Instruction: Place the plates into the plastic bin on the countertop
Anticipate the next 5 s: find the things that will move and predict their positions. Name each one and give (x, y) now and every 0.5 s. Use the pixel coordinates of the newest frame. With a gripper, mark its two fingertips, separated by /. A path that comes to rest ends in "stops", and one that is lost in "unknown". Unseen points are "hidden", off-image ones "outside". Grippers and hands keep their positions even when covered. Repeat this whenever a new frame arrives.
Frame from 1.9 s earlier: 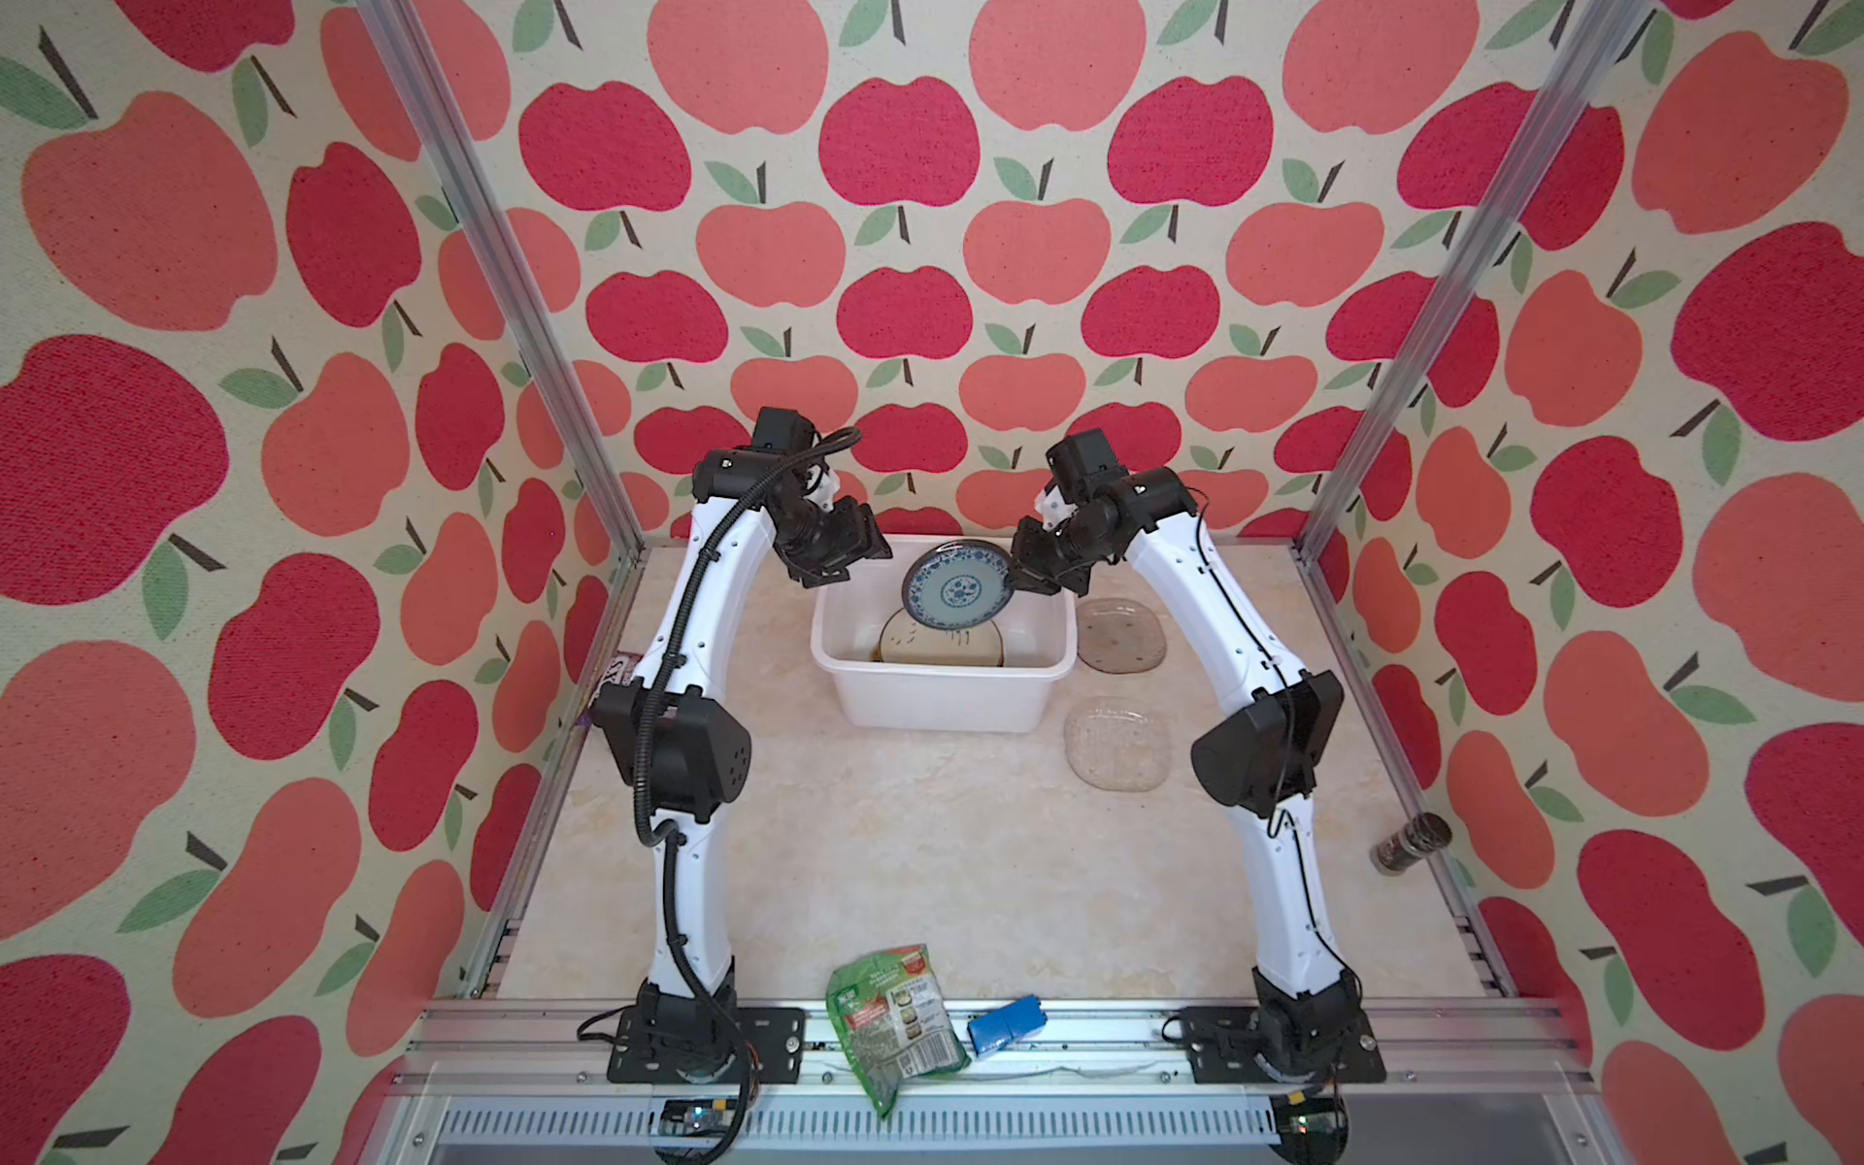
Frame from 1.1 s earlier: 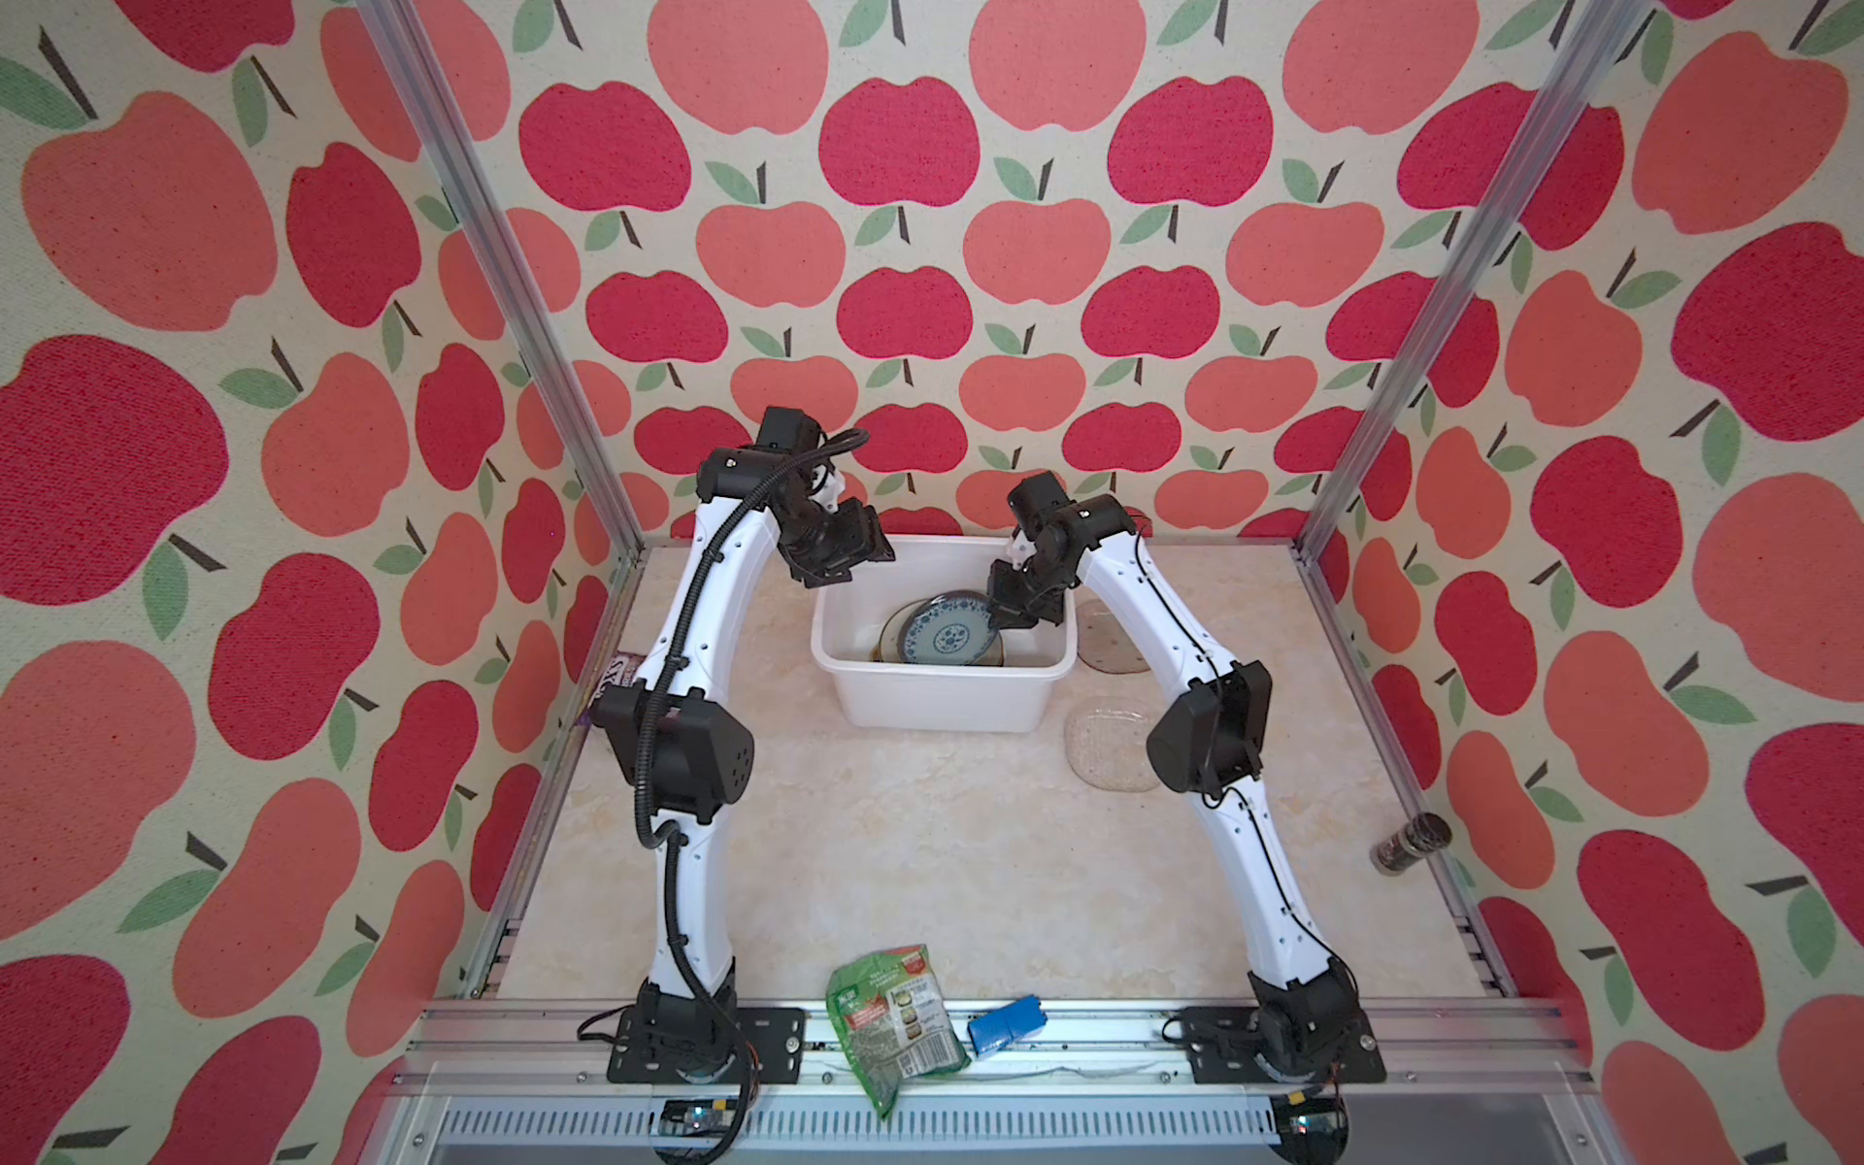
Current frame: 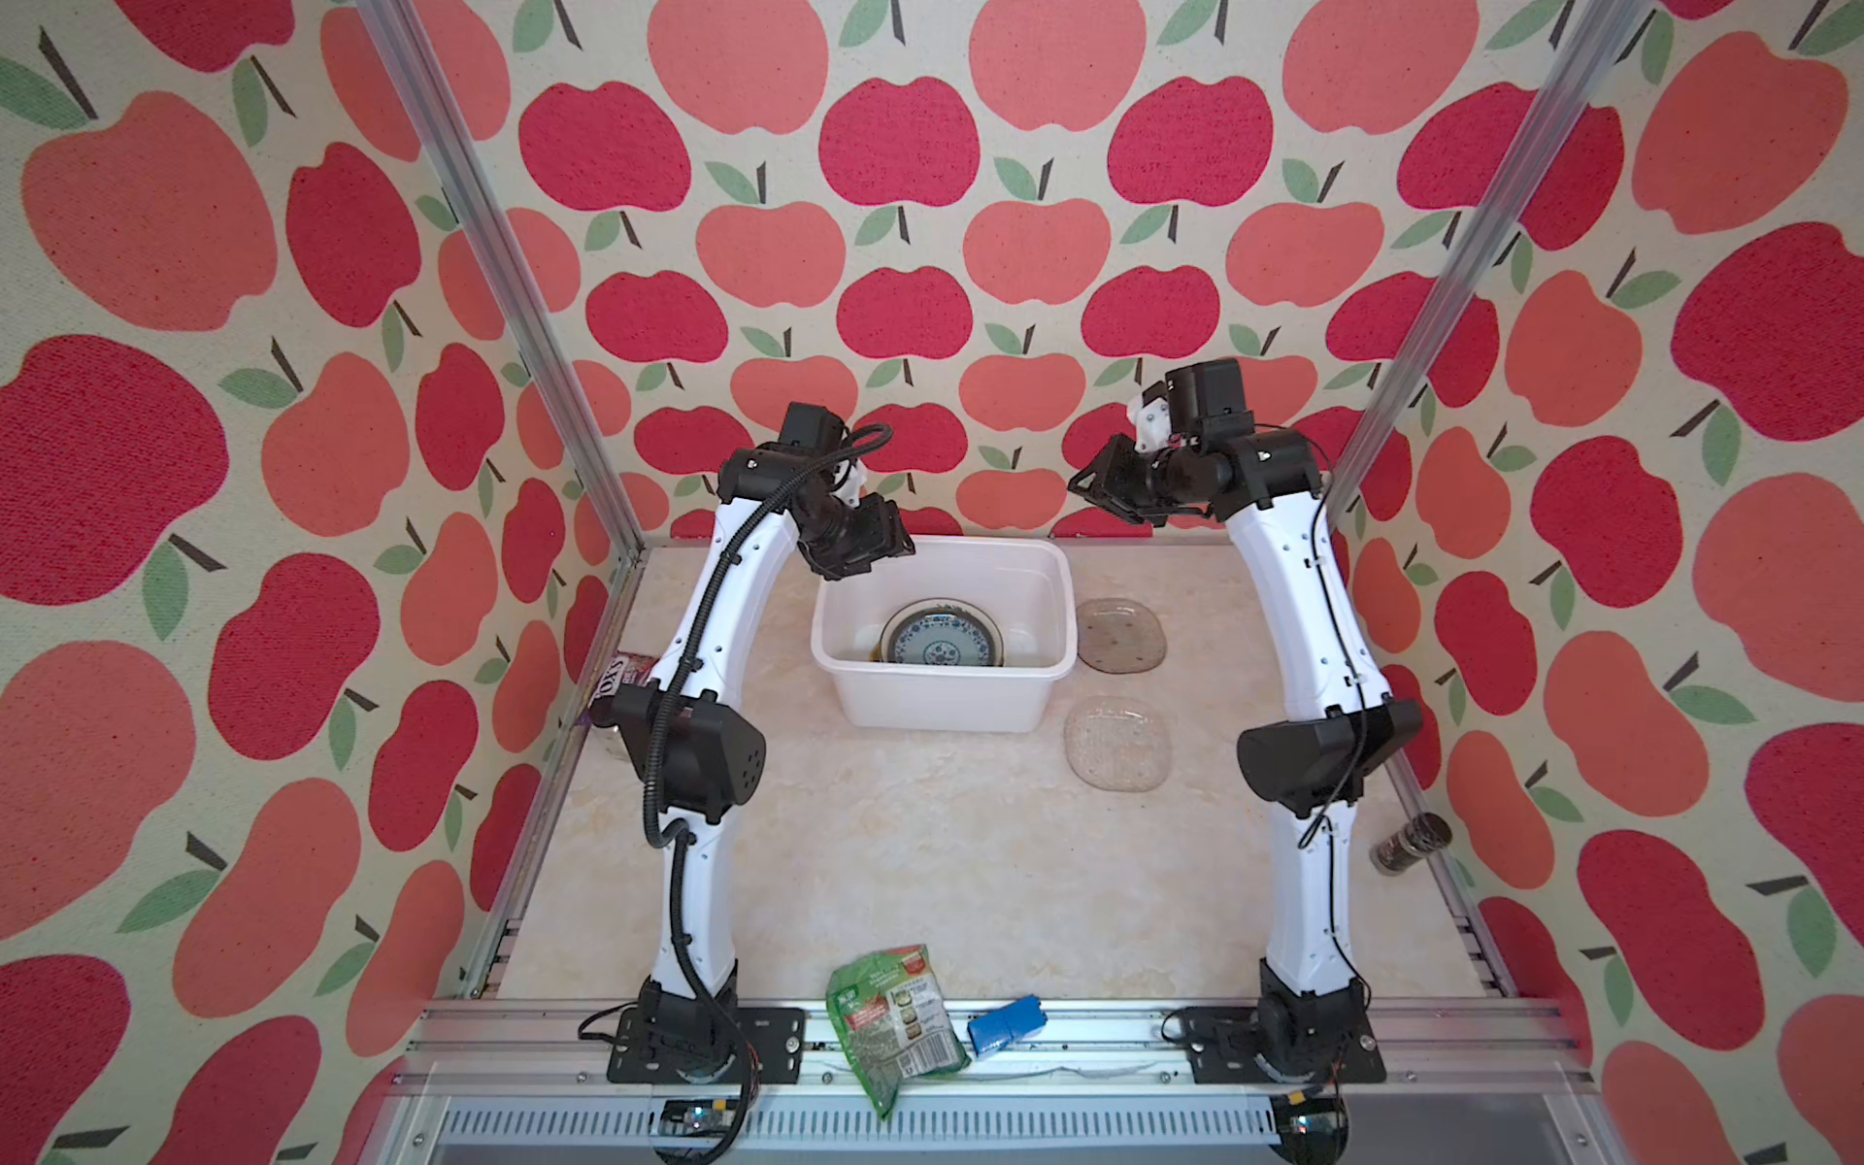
clear glass plate: (1115, 743) (1115, 743) (1115, 743) (1115, 743) (1115, 743) (1110, 728) (1188, 585) (1053, 554) (948, 618) (941, 639) (941, 641)
robot's left gripper: (873, 566)/(914, 549) (879, 611)/(917, 598) (891, 599)/(927, 587) (890, 611)/(926, 600) (887, 617)/(922, 605) (882, 617)/(917, 605) (873, 601)/(908, 588) (852, 583)/(888, 569) (843, 582)/(877, 568) (857, 599)/(893, 585) (863, 604)/(898, 590)
robot's right gripper: (1068, 485)/(1084, 495) (1163, 615)/(1190, 629) (1142, 737)/(1167, 753) (1160, 739)/(1184, 755) (1149, 742)/(1167, 754) (1155, 742)/(1157, 743) (1241, 603)/(1242, 604) (1078, 535)/(1080, 535) (997, 594)/(999, 594) (989, 630)/(991, 630) (975, 637)/(989, 639)

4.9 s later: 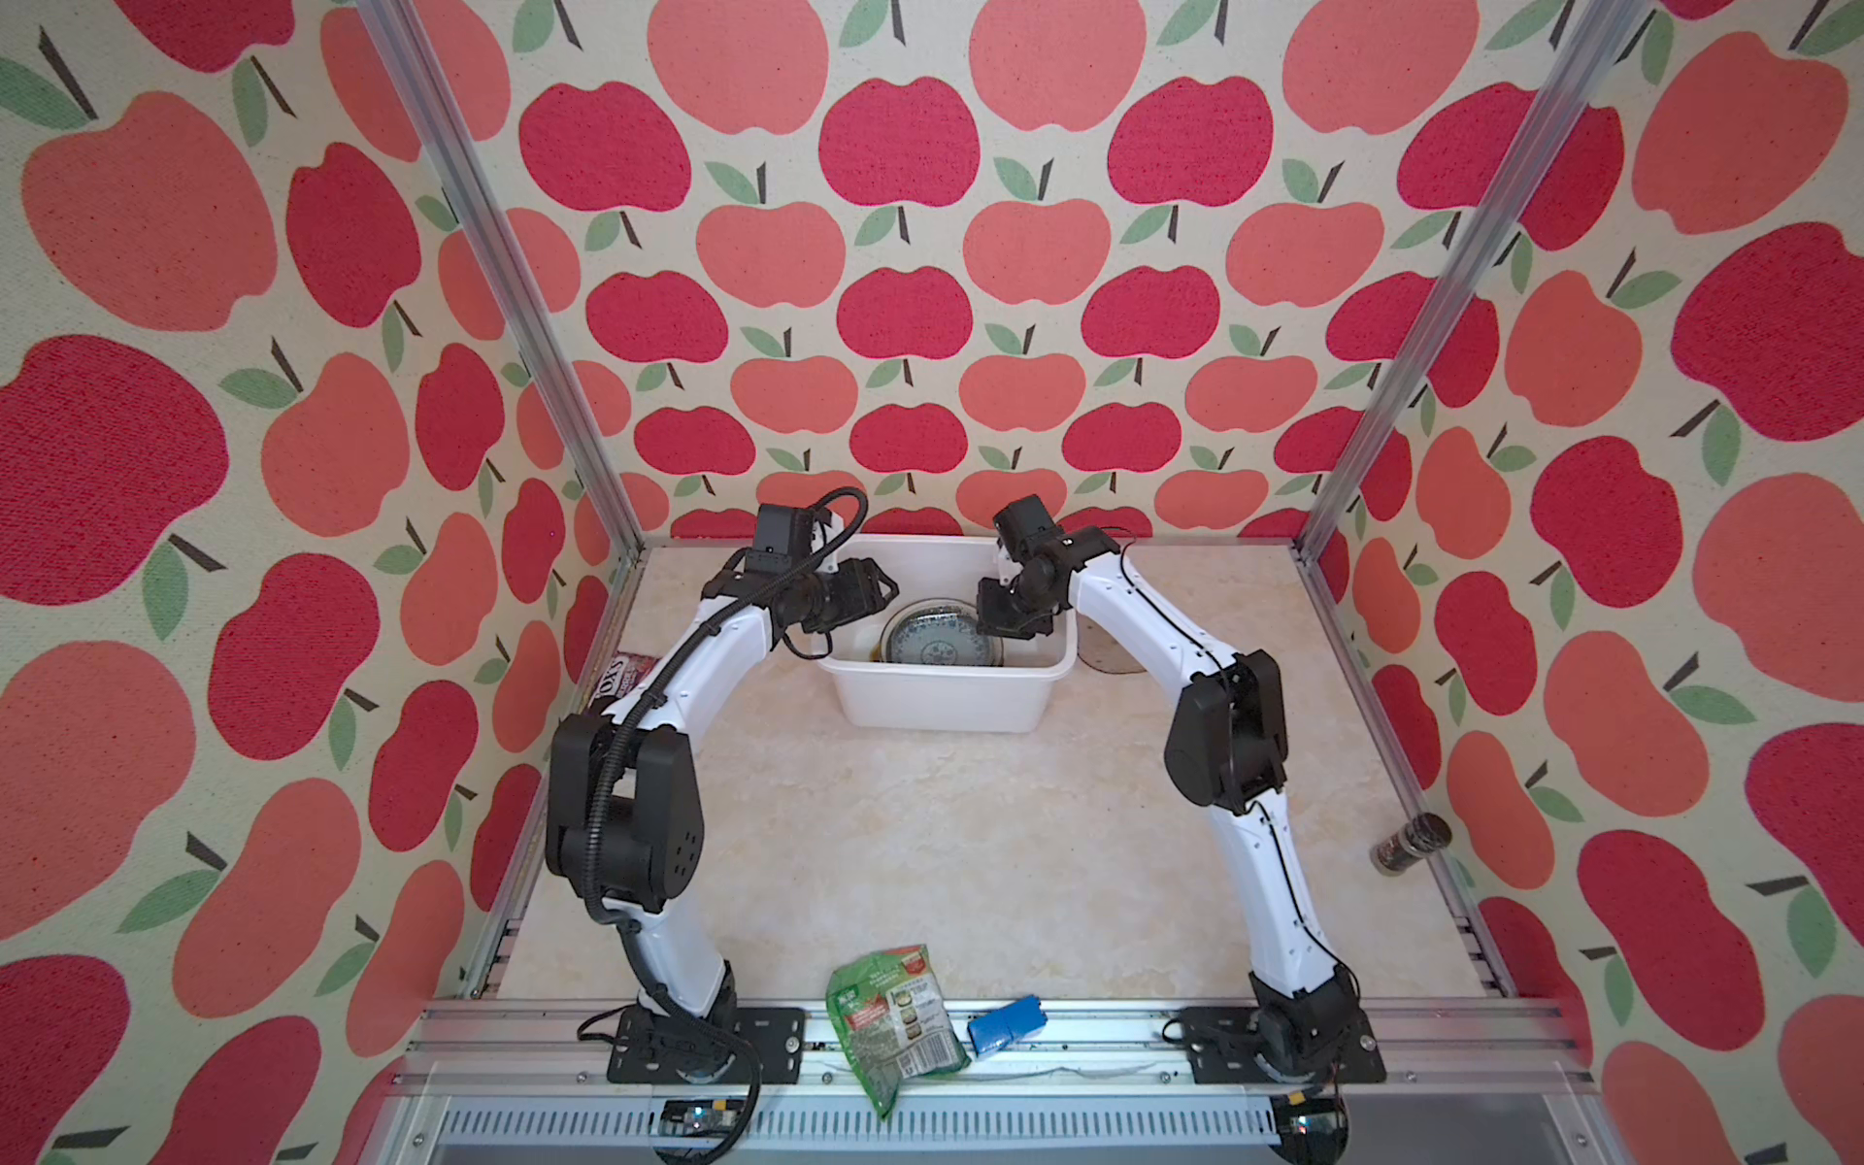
robot's left gripper: (862, 603)/(897, 589) (866, 602)/(901, 588) (862, 585)/(899, 572) (873, 574)/(911, 560) (882, 569)/(918, 553) (890, 619)/(925, 604) stops
robot's right gripper: (978, 630)/(992, 632) (978, 620)/(996, 622) (1045, 502)/(1071, 509) (1169, 487)/(1200, 505) (1191, 555)/(1220, 576) (1172, 636)/(1199, 657) (1163, 634)/(1188, 654) (1152, 637)/(1172, 652) (1149, 637)/(1162, 647) stops

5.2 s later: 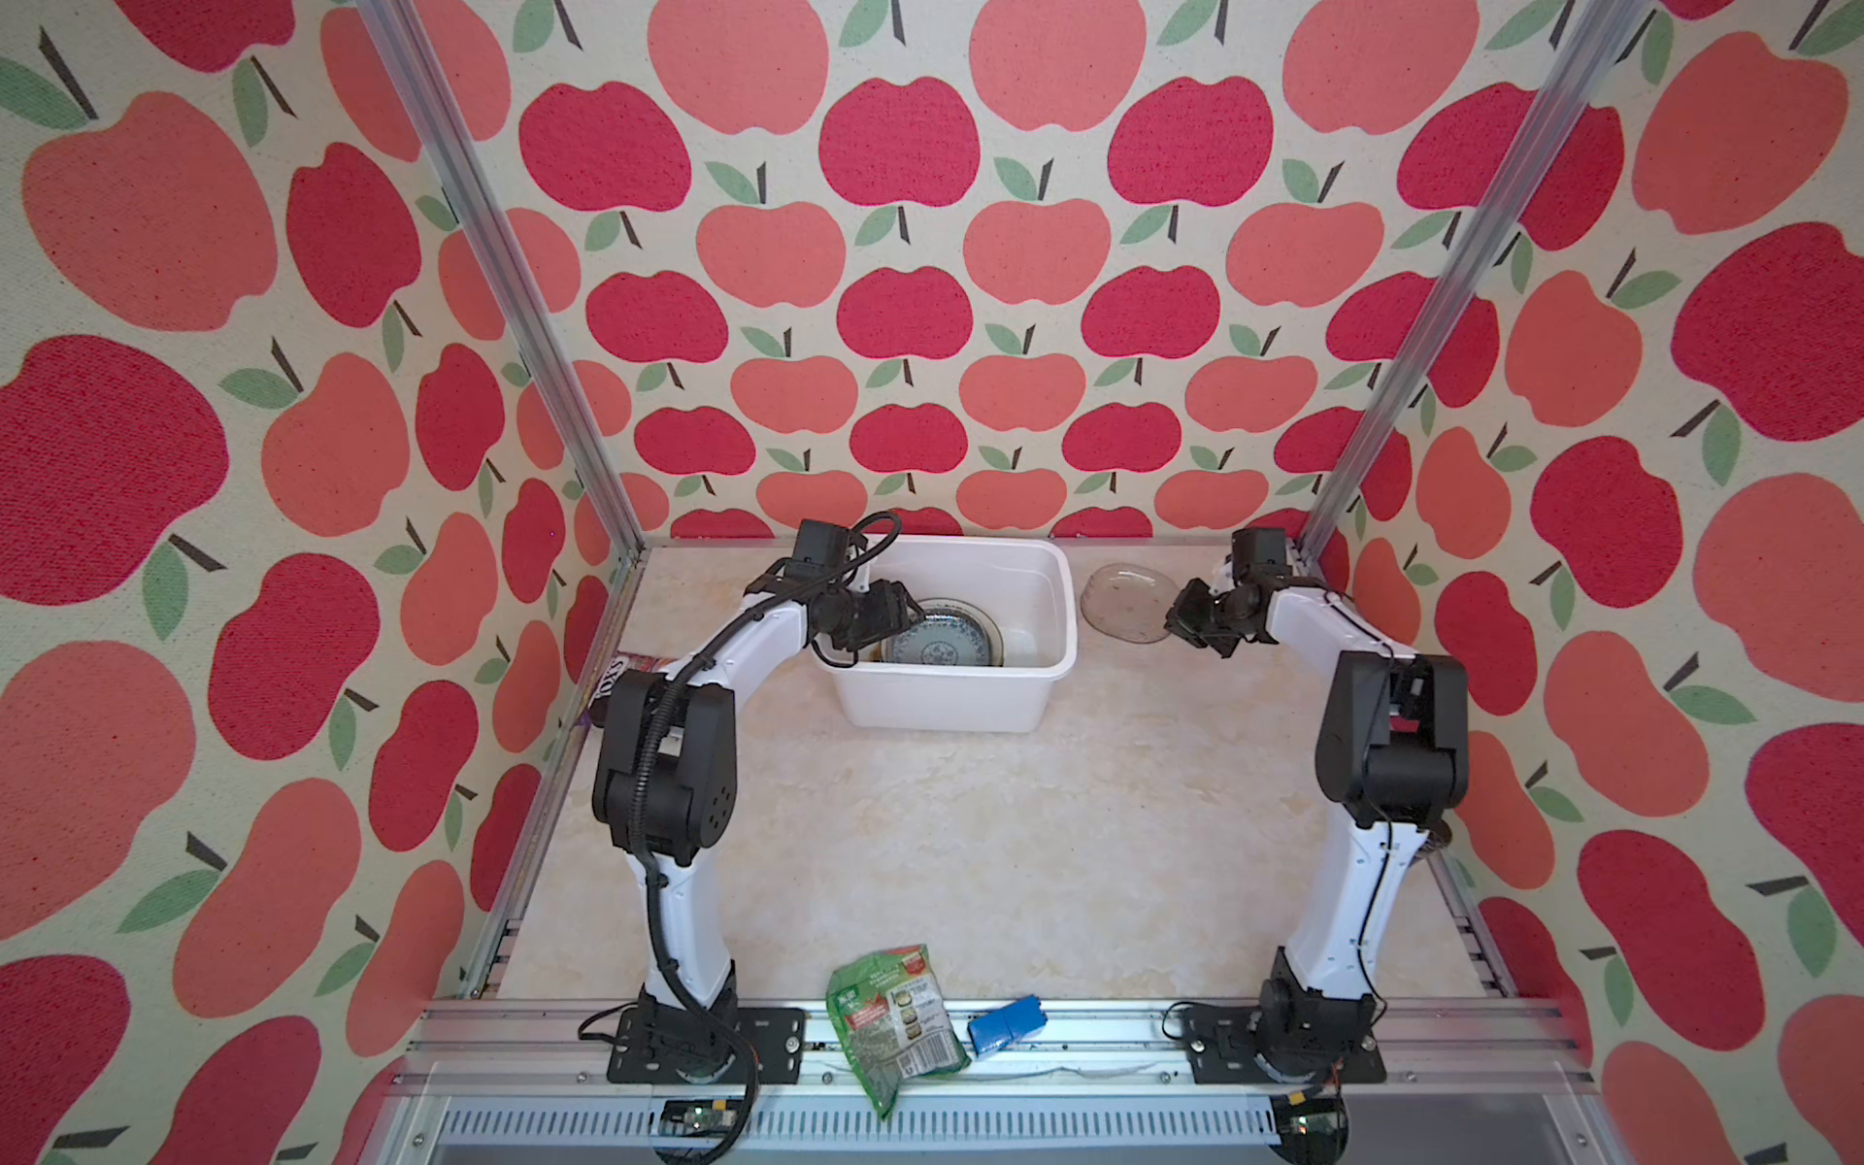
smoky brown glass plate: (1130, 603) (1098, 451) (1034, 521) (969, 590) (942, 624) stops
robot's left gripper: (890, 628)/(923, 614) (868, 579)/(901, 562) (836, 565)/(867, 542) (841, 571)/(871, 547) (845, 579)/(875, 555) (846, 574)/(876, 550) (844, 548)/(881, 521) (784, 520)/(848, 499) (762, 579)/(837, 582) (674, 715)/(746, 703) (672, 717)/(742, 703)
robot's right gripper: (1168, 624)/(1169, 625) (1141, 476)/(1143, 477) (1032, 507)/(1033, 507) (995, 598)/(997, 598) (984, 616)/(987, 616) (973, 614)/(993, 619) (990, 584)/(1012, 590) (1106, 434)/(1149, 445) (1121, 604)/(1187, 611) (1154, 677)/(1226, 682) (1205, 686)/(1280, 690)

